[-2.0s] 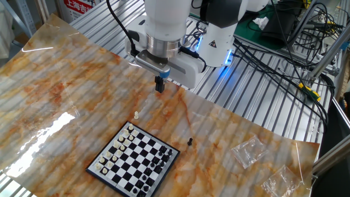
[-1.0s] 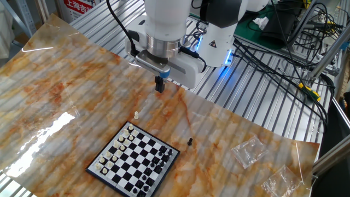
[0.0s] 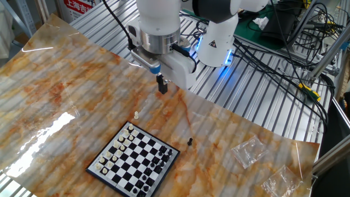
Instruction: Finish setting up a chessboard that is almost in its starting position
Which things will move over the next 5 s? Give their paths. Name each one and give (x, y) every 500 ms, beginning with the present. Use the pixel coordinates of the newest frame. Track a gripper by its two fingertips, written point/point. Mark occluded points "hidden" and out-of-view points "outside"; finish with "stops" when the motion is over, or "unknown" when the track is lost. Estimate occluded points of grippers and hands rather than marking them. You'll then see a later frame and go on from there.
gripper: (163, 92)/(163, 92) (169, 94)/(169, 94) (168, 98)/(168, 98) (168, 99)/(168, 99) (168, 99)/(168, 99) (168, 99)/(168, 99) (170, 106)/(170, 106) (173, 113)/(173, 113) (171, 120)/(171, 120) (170, 124)/(170, 124) (170, 124)/(170, 124)

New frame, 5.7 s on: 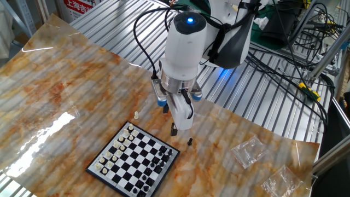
gripper: (170, 124)/(170, 124) (166, 114)/(173, 134) (173, 111)/(183, 130) (180, 112)/(190, 132) (182, 113)/(191, 133) (186, 116)/(195, 136) (186, 120)/(195, 140) (187, 122)/(195, 142) (188, 124)/(196, 144) stops

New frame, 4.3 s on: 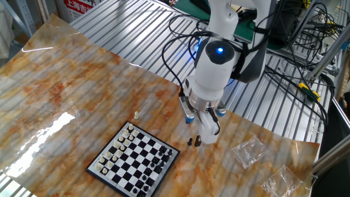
gripper: (188, 125)/(196, 145) (189, 125)/(197, 145) (189, 125)/(197, 145) (190, 125)/(197, 145) (190, 126)/(198, 146) (188, 130)/(196, 150) stops

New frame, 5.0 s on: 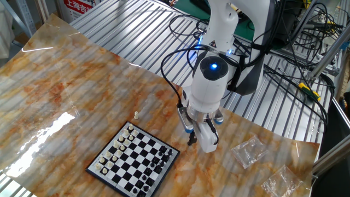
black chess piece: (190, 142) (190, 142) (187, 139) (186, 137) (182, 137) (177, 140) (173, 141) (172, 141) (168, 145) (162, 151) (159, 157)
gripper: (188, 131)/(197, 151) (188, 131)/(197, 151) (191, 139)/(191, 140) (188, 136)/(189, 137) (185, 135)/(186, 136) (181, 137)/(181, 138) (174, 139)/(174, 140) (174, 139)/(174, 140) (174, 140)/(175, 140) (167, 147)/(168, 148) (164, 153)/(164, 154)

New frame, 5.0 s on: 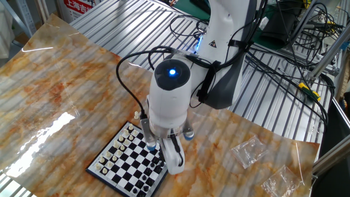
black chess piece: (159, 157) (156, 163) (153, 166) (153, 171) (153, 172) (153, 172) (153, 172) (154, 172) (155, 172) hidden hidden
gripper: (164, 153)/(164, 154) (161, 161)/(161, 162) (158, 165)/(158, 166) (157, 170)/(157, 170) (157, 172)/(157, 173) stops

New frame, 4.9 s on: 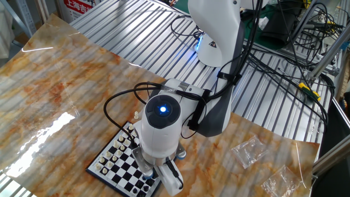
gripper: (156, 173)/(156, 174) (156, 173)/(156, 174) (156, 173)/(156, 173) (156, 173)/(156, 173) (155, 173)/(156, 173) (155, 172)/(156, 173) (155, 172)/(156, 173) (155, 172)/(156, 173) (149, 163)/(163, 183) (147, 157)/(162, 178) (146, 146)/(161, 167)

